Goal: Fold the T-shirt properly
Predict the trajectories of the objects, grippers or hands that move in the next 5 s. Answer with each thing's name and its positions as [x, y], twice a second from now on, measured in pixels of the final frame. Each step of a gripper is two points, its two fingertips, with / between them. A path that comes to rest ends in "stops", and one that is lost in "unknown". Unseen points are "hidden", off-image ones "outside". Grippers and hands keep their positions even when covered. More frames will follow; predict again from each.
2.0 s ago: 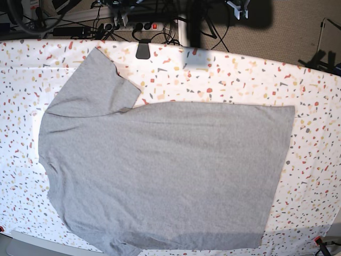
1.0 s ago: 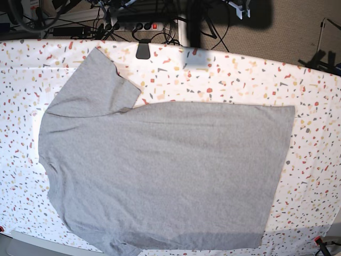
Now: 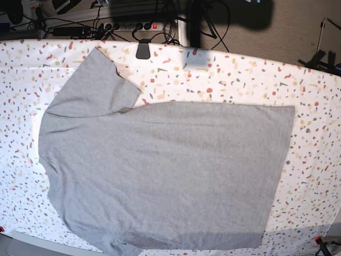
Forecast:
robot's left gripper: outside outside [265, 15]/[258, 12] [287, 61]/[275, 51] [296, 97]/[284, 87] [286, 109]/[279, 98] [286, 121]/[281, 111] [280, 109]/[280, 108] [279, 109]/[279, 108] [281, 113]/[280, 113] [280, 113]/[280, 113]
robot's right gripper: outside outside outside/[113, 5] [103, 18]/[97, 26] [91, 34]/[84, 42] [84, 58]/[76, 65] [78, 54]/[71, 61] [80, 54]/[73, 61] [82, 70]/[73, 82] [62, 73]/[55, 85] [73, 81]/[67, 94]

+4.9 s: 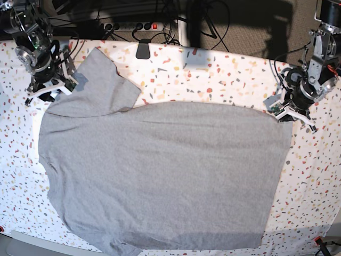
grey T-shirt: [156, 166] [156, 166] [156, 166] [156, 166] [156, 166] [156, 166] [156, 166] [156, 157] [155, 146] [154, 142] [153, 138]
robot's left gripper: [280, 113]/[280, 113] [280, 113]/[280, 113] [279, 114]/[279, 113] [280, 113]/[279, 112] [280, 113]/[279, 112] [280, 113]/[279, 112] [278, 116]/[277, 116] [284, 110]/[283, 109] [294, 83]/[294, 83] [295, 69]/[295, 68] [298, 105]/[297, 105]
robot's right gripper: [71, 78]/[65, 91] [79, 84]/[75, 96] [78, 73]/[75, 87] [79, 65]/[76, 78] [88, 75]/[85, 89] [91, 80]/[91, 81] [79, 92]/[78, 93] [76, 82]/[75, 83] [74, 47]/[73, 48] [68, 26]/[67, 27] [54, 67]/[53, 68]

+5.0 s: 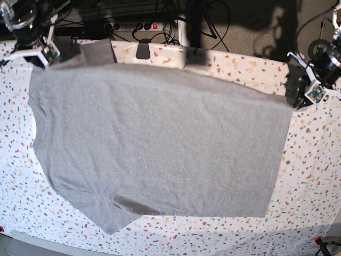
grey T-shirt: [153, 138] [154, 143] [155, 148] [156, 152] stops
robot's left gripper: [298, 105]/[297, 105] [300, 118]/[300, 117] [294, 127]/[293, 126] [291, 134]/[290, 134] [292, 139]/[291, 138] [298, 141]/[289, 135] [301, 132]/[294, 122] [286, 113]/[282, 102] [293, 116]/[288, 107] [290, 107]/[289, 107] [281, 107]/[280, 106]
robot's right gripper: [54, 67]/[53, 68] [57, 102]/[56, 103] [59, 112]/[58, 113] [68, 125]/[67, 125] [69, 127]/[68, 128] [64, 128]/[54, 135] [61, 111]/[52, 119] [62, 103]/[53, 111] [62, 102]/[53, 110] [70, 88]/[61, 97] [68, 68]/[60, 78]

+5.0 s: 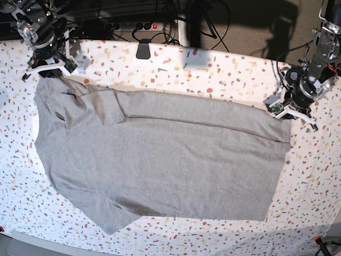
grey T-shirt: [156, 154] [156, 154] [156, 146] [156, 139] [157, 130] [159, 122] [160, 120] stops
robot's left gripper: [281, 107]/[280, 106] [281, 107]/[280, 106] [281, 108]/[281, 107] [284, 104]/[284, 104] [291, 76]/[290, 76] [299, 77]/[299, 76] [315, 78]/[308, 66] [313, 135]/[302, 126] [302, 180]/[292, 179] [289, 172]/[280, 172] [281, 164]/[272, 164]
robot's right gripper: [68, 68]/[60, 78] [61, 76]/[52, 85] [56, 83]/[56, 83] [47, 74]/[46, 74] [47, 55]/[46, 56] [41, 52]/[40, 53] [39, 54]/[30, 61] [53, 84]/[42, 89] [57, 138]/[46, 140] [53, 139]/[43, 142] [53, 139]/[43, 142]

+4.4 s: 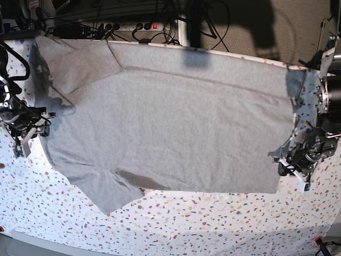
robot's left gripper: [289, 172]/[280, 172] [282, 165]/[274, 164] [277, 167]/[268, 166] [282, 181]/[274, 180] [282, 179]/[274, 178] [285, 168]/[276, 168] [281, 171]/[273, 171] [277, 165]/[269, 164] [268, 163]/[268, 163] [266, 165]/[265, 165] [266, 167]/[265, 167]
robot's right gripper: [53, 140]/[43, 142] [53, 139]/[43, 142] [53, 138]/[43, 140] [53, 138]/[43, 140] [53, 138]/[43, 140] [53, 138]/[43, 140] [53, 138]/[43, 140] [53, 138]/[43, 140] [54, 137]/[44, 140] [53, 156]/[43, 159] [40, 164]/[31, 165]

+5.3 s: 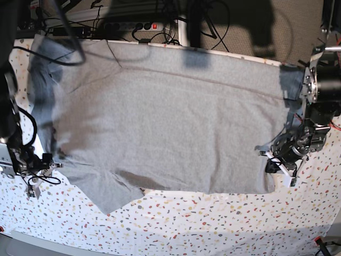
grey T-shirt: [159, 118] [159, 118] [159, 118] [159, 118] [159, 118] [159, 119] [158, 121] [156, 125] [158, 125] [159, 117] [160, 106]
robot's left gripper: [266, 168]/[265, 168] [266, 168]/[265, 168] [266, 168]/[265, 168] [266, 168]/[265, 168] [265, 165]/[265, 165] [267, 172]/[266, 172] [264, 179]/[264, 179] [264, 191]/[263, 191] [265, 179]/[264, 178] [284, 168]/[283, 168] [299, 157]/[298, 157]
robot's right gripper: [58, 170]/[49, 169] [56, 164]/[47, 165] [60, 159]/[48, 161] [62, 157]/[49, 159] [60, 158]/[59, 158] [58, 160]/[57, 160] [51, 172]/[50, 172] [51, 177]/[50, 177] [69, 168]/[68, 168] [57, 145]/[56, 145] [39, 128]/[38, 129]

